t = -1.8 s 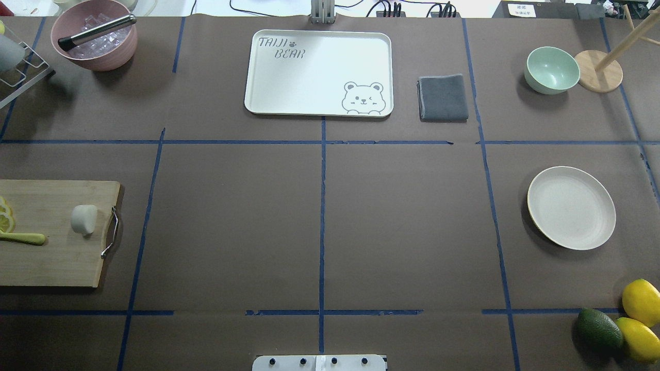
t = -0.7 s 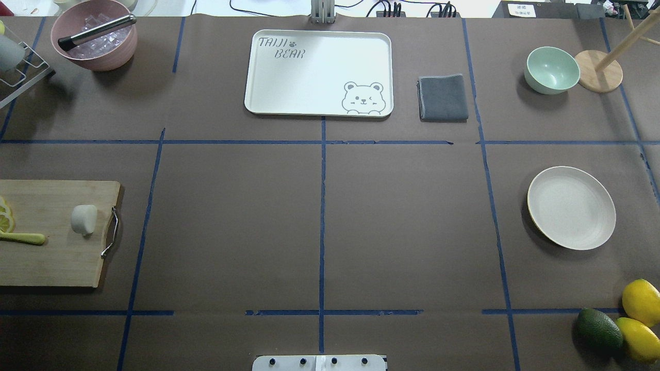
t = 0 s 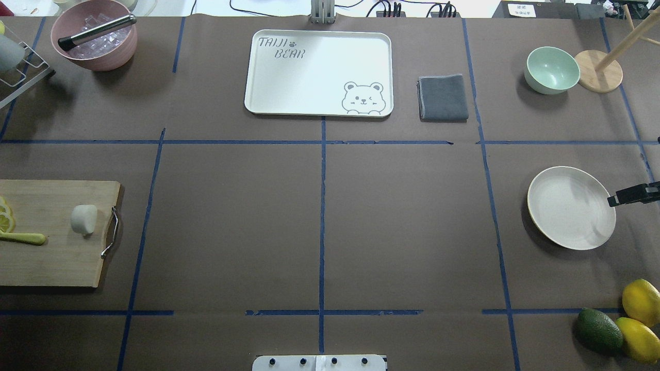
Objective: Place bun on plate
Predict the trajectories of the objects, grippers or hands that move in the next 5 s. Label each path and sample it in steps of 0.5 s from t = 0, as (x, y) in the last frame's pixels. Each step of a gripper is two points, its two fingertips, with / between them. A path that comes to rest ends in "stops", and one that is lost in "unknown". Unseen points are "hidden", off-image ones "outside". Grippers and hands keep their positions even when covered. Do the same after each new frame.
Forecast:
round white plate: (571, 207) (571, 207) (565, 205) (554, 199) (498, 183) (397, 176) (324, 190) (317, 195) (309, 200) stops
robot's right gripper: (609, 202)/(640, 199) (595, 201)/(621, 197) (596, 201)/(612, 199) (593, 192)/(594, 192) (536, 169)/(537, 169) (438, 169)/(439, 169) (358, 186)/(359, 186) (352, 193)/(357, 193) (392, 167)/(421, 167) (513, 136)/(551, 127) outside

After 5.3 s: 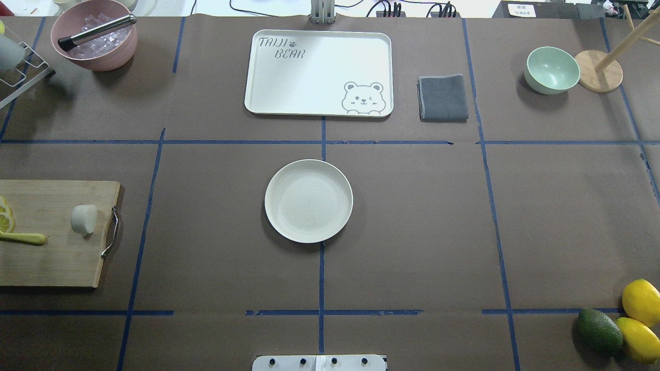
white bun: (85, 218) (85, 218) (85, 218) (85, 218) (84, 219) (85, 218) (100, 210) (191, 201) (260, 206) (281, 207) (301, 208)
robot's left gripper: outside outside outside/(27, 162) (46, 188)/(84, 194) (58, 207)/(96, 213) (70, 214)/(94, 218) (97, 206)/(110, 208) (183, 194)/(197, 195) (280, 203)/(293, 203) (304, 205)/(318, 204) (293, 203)/(328, 201)

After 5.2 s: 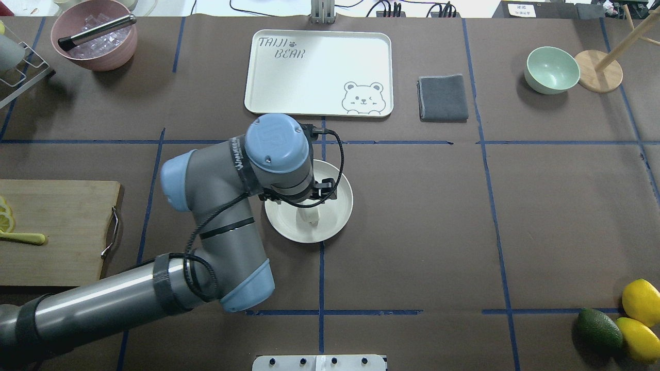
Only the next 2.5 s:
robot's left gripper: (281, 199)/(320, 199) (170, 168)/(214, 178) outside/(11, 140) outside outside outside

